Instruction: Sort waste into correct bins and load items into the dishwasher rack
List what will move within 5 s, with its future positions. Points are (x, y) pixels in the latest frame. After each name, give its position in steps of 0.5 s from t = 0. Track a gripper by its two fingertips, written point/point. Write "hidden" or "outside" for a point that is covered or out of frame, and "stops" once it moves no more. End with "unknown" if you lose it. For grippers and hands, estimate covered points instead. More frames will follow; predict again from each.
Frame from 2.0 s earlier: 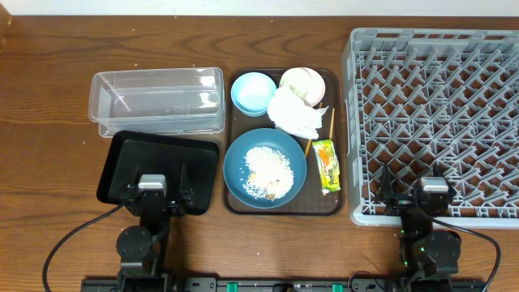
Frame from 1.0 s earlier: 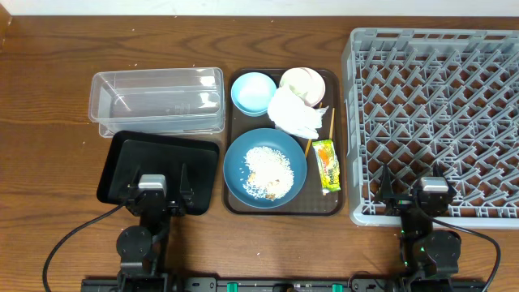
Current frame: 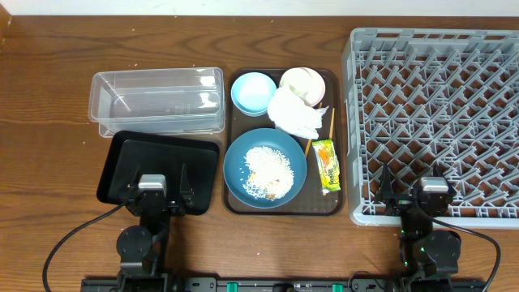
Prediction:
robot's left gripper: (142, 159)/(187, 162) (142, 159)/(187, 162) (142, 159)/(187, 162) (145, 158)/(190, 163) (189, 166)/(223, 184) (191, 162)/(225, 168) (199, 140)/(231, 138) (210, 129)/(241, 124) (257, 102)/(295, 102) (288, 101)/(325, 104) (291, 93)/(327, 93)

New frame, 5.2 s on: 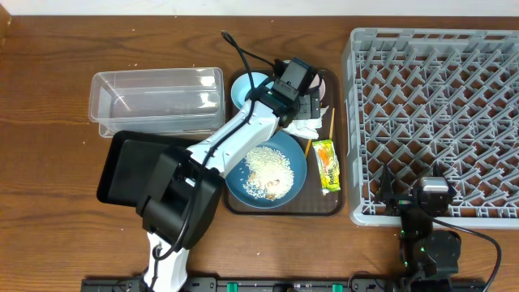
robot's left gripper: (288, 95)/(323, 95) (283, 94)/(318, 94) (282, 88)/(317, 87) (280, 98)/(311, 98) (276, 107)/(306, 108) (282, 114)/(311, 115) (281, 120)/(310, 121) (285, 115)/(314, 117) (286, 118)/(315, 119) (291, 120)/(309, 121) (300, 116)/(303, 116)

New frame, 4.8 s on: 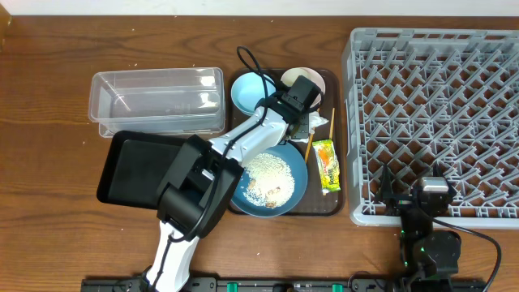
crumpled white napkin: (300, 120) (298, 110) (229, 94) (189, 92) (175, 99) (174, 103) stops
robot's left gripper: (296, 120)/(304, 120) (300, 104)/(301, 104) (238, 85)/(239, 85) (170, 79)/(171, 78) (175, 90)/(177, 89) (170, 94)/(189, 87) (204, 95)/(225, 88) (270, 148)/(294, 148) (315, 160)/(339, 163) (334, 154)/(355, 156) (333, 153)/(353, 155)

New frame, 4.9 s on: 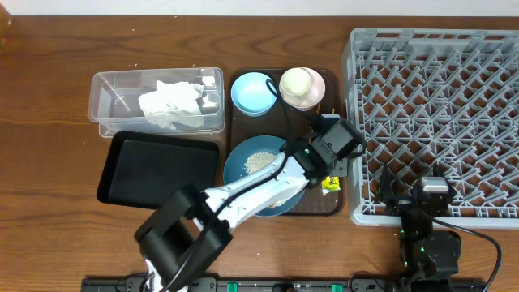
yellow-green snack wrapper: (327, 166) (326, 166) (324, 167) (319, 169) (317, 169) (315, 169) (315, 169) (315, 169) (316, 169) (318, 169) (311, 144)
robot's left gripper: (334, 153)/(354, 155) (332, 155)/(351, 157) (332, 156)/(348, 158) (337, 157)/(343, 157) (326, 159)/(343, 161) (324, 159)/(341, 161) (328, 158)/(335, 160) (329, 159)/(334, 159) (330, 158)/(333, 159) (335, 156)/(336, 156) (336, 132)/(337, 132)

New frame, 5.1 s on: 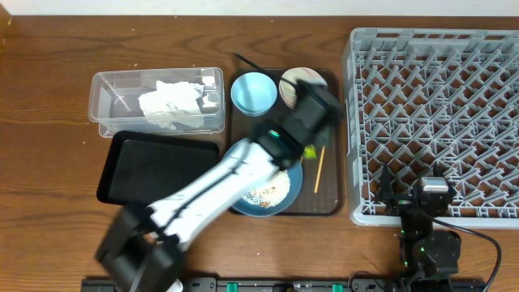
yellow-green snack wrapper: (310, 138) (235, 105) (204, 101) (179, 98) hidden (178, 102) stops
robot's left gripper: (328, 113)/(329, 113) (228, 66)/(229, 66) (185, 68)/(188, 66) (186, 79)/(201, 73) (208, 132)/(222, 128) (247, 179)/(259, 179) (291, 184)/(303, 188) (304, 181)/(316, 185) (306, 186)/(318, 190) (308, 185)/(320, 189) (307, 179)/(318, 183)

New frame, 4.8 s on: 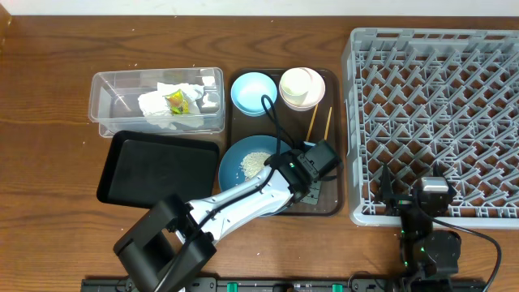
robot's left gripper: (307, 183)/(319, 186) (307, 178)/(318, 182) (307, 179)/(318, 182) (307, 179)/(318, 182) (306, 181)/(317, 184) (307, 181)/(316, 184) (309, 180)/(312, 181) (313, 174)/(314, 175) stops

